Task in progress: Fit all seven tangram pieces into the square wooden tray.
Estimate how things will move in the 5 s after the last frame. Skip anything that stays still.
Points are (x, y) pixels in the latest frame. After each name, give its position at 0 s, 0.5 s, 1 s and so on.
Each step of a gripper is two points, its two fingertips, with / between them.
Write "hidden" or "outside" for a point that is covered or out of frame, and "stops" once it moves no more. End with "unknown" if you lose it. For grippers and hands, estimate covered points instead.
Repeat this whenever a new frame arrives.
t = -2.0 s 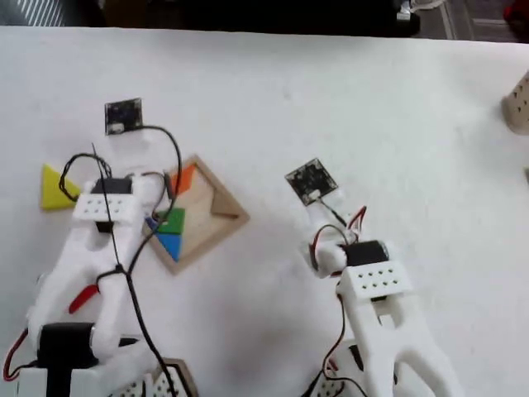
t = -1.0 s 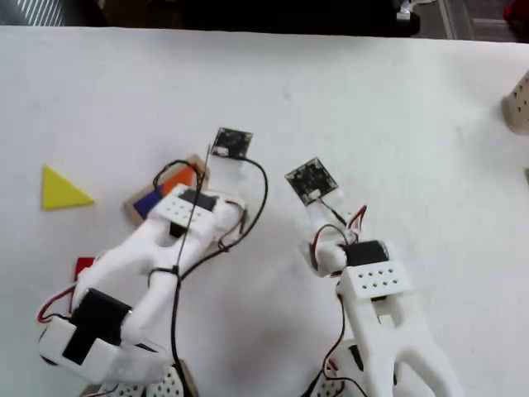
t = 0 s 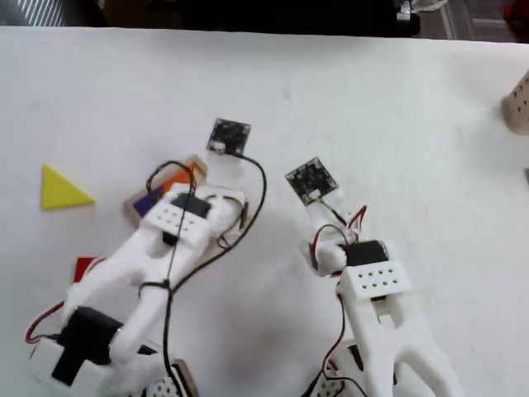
square wooden tray: (186, 213) (186, 213) (186, 213) (186, 213) (186, 213) (186, 213) (182, 213) (176, 211) stops
small tan triangle: (222, 206) (214, 200) (206, 197) (205, 196) (204, 196) (204, 196) (199, 195) (189, 192) stops
green square: hidden hidden hidden (171, 221) hidden hidden hidden (159, 218) stops
small blue triangle: hidden (171, 244) (171, 244) (171, 244) (171, 244) hidden hidden (158, 241) stops
left gripper: (223, 208)/(230, 211) (203, 208)/(209, 210) (192, 205)/(199, 206) (182, 195)/(188, 195) (189, 189)/(195, 189) (210, 198)/(216, 200) (204, 204)/(211, 205) (179, 201)/(186, 201) (176, 199)/(183, 199) (171, 195)/(178, 195) (157, 191)/(163, 190)

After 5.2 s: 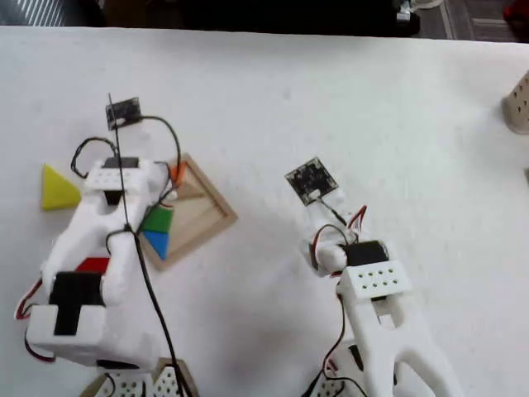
small tan triangle: (188, 192) (188, 192) (188, 192) (188, 192) (188, 192) (191, 193) (213, 209) (215, 211) (213, 211) (207, 209) (203, 206)
left gripper: (150, 189)/(157, 188) (192, 187)/(198, 187) (181, 189)/(187, 189) (176, 188)/(183, 188) (181, 184)/(188, 184) (187, 187)/(193, 187) (200, 208)/(206, 211) (191, 222)/(197, 226) (183, 218)/(190, 220) (183, 189)/(190, 191) (198, 180)/(205, 182)

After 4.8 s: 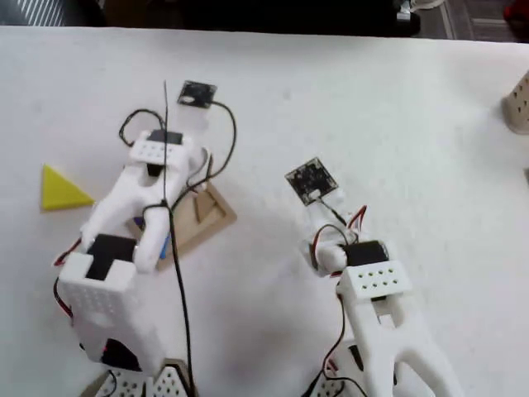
square wooden tray: (174, 211) (174, 211) (174, 211) (172, 209) (168, 209) (167, 209) stops
small tan triangle: (203, 206) (203, 206) (198, 205) (175, 199) (167, 198) (163, 198) (160, 198) stops
orange parallelogram: hidden hidden (169, 179) hidden hidden hidden hidden hidden (156, 180) stops
green square: (159, 218) hidden hidden (157, 218) hidden hidden (150, 218) stops
left gripper: (190, 170)/(197, 171) (206, 195)/(213, 197) (201, 210)/(208, 211) (176, 201)/(183, 202) (176, 197)/(183, 198) (174, 193)/(180, 194) (170, 188)/(176, 189) (147, 184)/(153, 184) (122, 180)/(129, 179) (55, 194)/(64, 186) (40, 198)/(64, 183)

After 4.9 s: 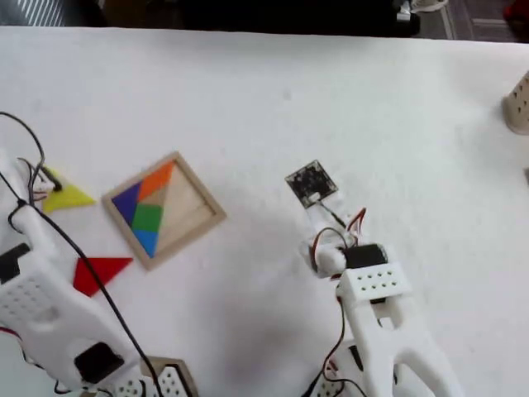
large yellow triangle: (61, 192) (61, 192) (61, 192) (58, 190) (62, 188) (76, 184) (90, 179) (92, 177) (93, 175) (97, 170) (97, 170)
left gripper: (41, 198)/(60, 185) (40, 198)/(83, 176) (38, 200)/(82, 181) (39, 196)/(65, 180) (45, 191)/(61, 177) (59, 183)/(74, 171) (74, 175)/(88, 165) (77, 171)/(90, 161) (79, 170)/(92, 160) (84, 161)/(98, 153) (84, 161)/(98, 153)

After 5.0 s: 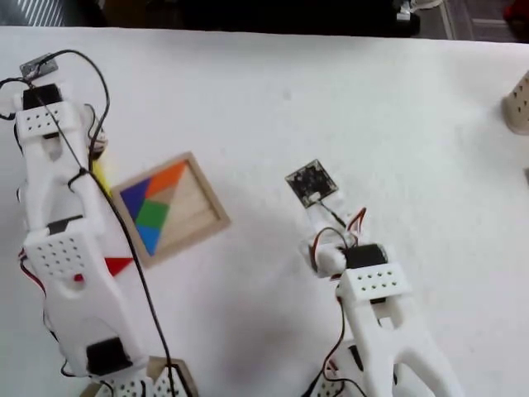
large yellow triangle: (97, 170) (96, 167) (95, 162) (108, 154) (140, 157) (170, 172) (194, 184) (194, 183) (196, 182) (192, 181) (189, 180)
left gripper: (84, 161)/(98, 153) (84, 157)/(98, 149) (83, 151)/(97, 143) (96, 142)/(111, 135) (130, 143)/(146, 140) (161, 163)/(178, 167) (186, 179)/(204, 188) (186, 179)/(205, 188) (187, 178)/(206, 187) (184, 178)/(204, 184) (182, 179)/(203, 182)

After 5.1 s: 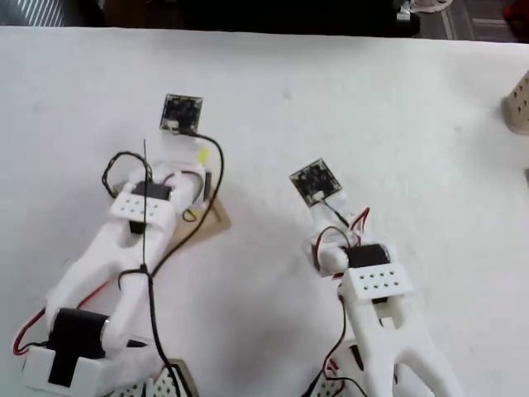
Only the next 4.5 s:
left gripper: (182, 179)/(203, 182) (172, 178)/(203, 181) (159, 179)/(203, 178) (148, 179)/(193, 175) (136, 180)/(182, 173) (136, 188)/(189, 176) (133, 183)/(182, 174) (132, 177)/(180, 166) (141, 163)/(169, 159) (158, 166)/(176, 164)

